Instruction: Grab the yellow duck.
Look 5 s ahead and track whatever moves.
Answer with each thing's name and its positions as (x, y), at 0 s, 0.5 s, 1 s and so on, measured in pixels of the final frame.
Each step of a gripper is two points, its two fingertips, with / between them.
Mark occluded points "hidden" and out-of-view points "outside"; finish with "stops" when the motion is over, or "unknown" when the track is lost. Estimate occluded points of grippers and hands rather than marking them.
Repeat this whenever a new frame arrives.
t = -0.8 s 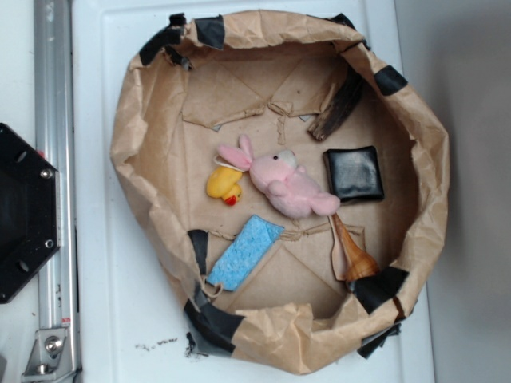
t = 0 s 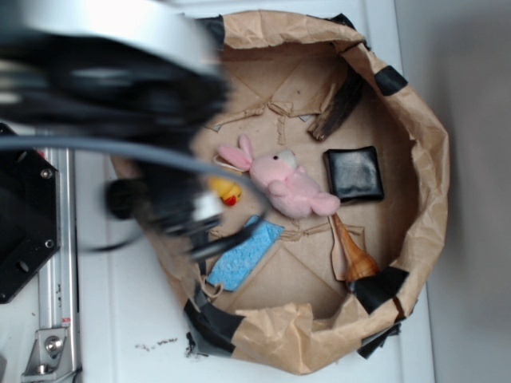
pink plush bunny: (281, 181) (281, 181) (281, 181) (281, 181) (281, 183) (279, 190) (271, 204) (271, 204) (275, 202) stops
blue sponge: (244, 253) (244, 253) (244, 253) (244, 253) (247, 257) (249, 265) (245, 279) (243, 278) (237, 274) stops
black robot gripper: (172, 100)/(180, 188) (198, 125)/(199, 191) (211, 132)/(209, 192) (213, 124)/(211, 184) (220, 134)/(221, 197) (225, 153)/(228, 219) (214, 169)/(217, 234) (213, 172)/(215, 236) (188, 168)/(190, 234) (178, 166)/(180, 232) (180, 166)/(184, 232)

